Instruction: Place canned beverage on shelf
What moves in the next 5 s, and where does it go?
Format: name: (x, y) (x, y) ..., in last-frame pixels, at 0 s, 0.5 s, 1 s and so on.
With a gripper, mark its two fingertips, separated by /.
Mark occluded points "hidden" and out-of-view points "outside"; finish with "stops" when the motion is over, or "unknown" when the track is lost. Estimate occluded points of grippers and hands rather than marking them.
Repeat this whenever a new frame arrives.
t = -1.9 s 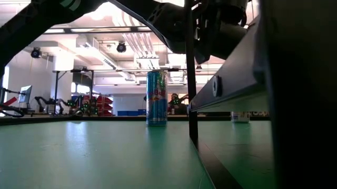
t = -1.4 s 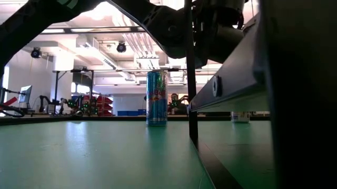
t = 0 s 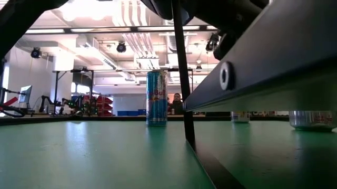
blue Red Bull can: (157, 98) (157, 98) (157, 98) (157, 98) (157, 98) (157, 98) (157, 98) (159, 97) (167, 88) (175, 80) (179, 77)
robot's left gripper: (274, 52)/(319, 34) (223, 50)/(250, 38) (158, 69)/(184, 67) (148, 69)/(176, 69) (146, 70)/(175, 70) (144, 76)/(173, 77) (144, 85)/(173, 89) (147, 88)/(169, 92) (152, 87)/(167, 89) (167, 67)/(185, 65) (168, 71)/(190, 68)

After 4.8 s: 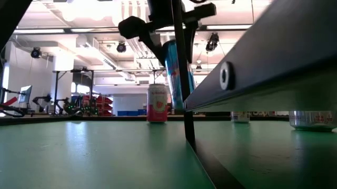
blue Red Bull can: (180, 76) (178, 80) (176, 84) (174, 88) (174, 90) (174, 92) (174, 92) (174, 92) (172, 92) (176, 91) (189, 89)
robot's left gripper: (168, 66)/(188, 62) (173, 77)/(199, 73) (168, 74)/(193, 71) (161, 77)/(185, 76) (159, 81)/(187, 81) (153, 67)/(196, 63) (146, 66)/(190, 62) (148, 71)/(190, 69) (156, 78)/(186, 77) (158, 70)/(182, 69) (170, 73)/(195, 69)

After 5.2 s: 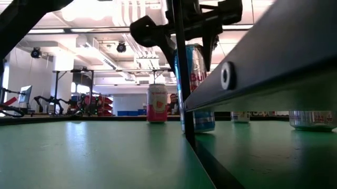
blue Red Bull can: (194, 89) (212, 86) (242, 77) (246, 90) (258, 90) (267, 89) (271, 91) (274, 91) stops
robot's left gripper: (180, 78)/(204, 73) (205, 73)/(227, 66) (229, 64)/(254, 54) (236, 77)/(262, 69) (247, 76)/(275, 67) (259, 83)/(288, 74) (254, 89)/(294, 79) (259, 72)/(306, 55) (260, 59)/(306, 39) (222, 44)/(254, 28) (156, 63)/(180, 63)

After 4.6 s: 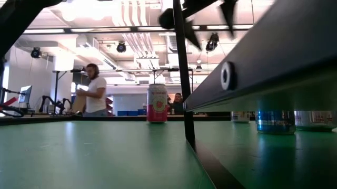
pink and white Spindrift can: (157, 103) (157, 103) (157, 103) (157, 103) (157, 103) (157, 103) (161, 103) (170, 101) (178, 98) (180, 95) (184, 92)
robot's left gripper: (204, 49)/(233, 38) (154, 66)/(178, 66) (149, 76)/(173, 76) (147, 84)/(173, 85) (147, 94)/(173, 94) (149, 99)/(172, 99) (151, 99)/(168, 99) (161, 96)/(179, 94) (169, 92)/(190, 89) (163, 88)/(190, 85) (165, 85)/(194, 80)

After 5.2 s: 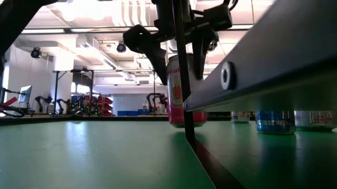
robot's left gripper: (167, 83)/(197, 78) (170, 83)/(199, 77) (170, 91)/(206, 85) (169, 84)/(210, 75) (178, 61)/(213, 49) (170, 47)/(197, 36) (132, 52)/(152, 41) (122, 72)/(133, 56) (131, 56)/(137, 40) (127, 58)/(132, 43) (111, 50)/(113, 36)

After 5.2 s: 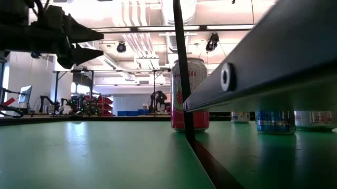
robot's left gripper: (104, 52)/(105, 37) (97, 52)/(96, 40) (91, 63)/(89, 54) (89, 60)/(88, 49) (90, 62)/(89, 53) stops
robot's right gripper: (259, 59)/(265, 78) (259, 59)/(265, 78) (259, 59)/(265, 78) (259, 59)/(265, 78) (259, 59)/(265, 78) (259, 59)/(265, 78) (259, 57)/(264, 79) (259, 56)/(264, 79) (253, 46)/(261, 69) (263, 63)/(290, 77) (275, 59)/(308, 71)

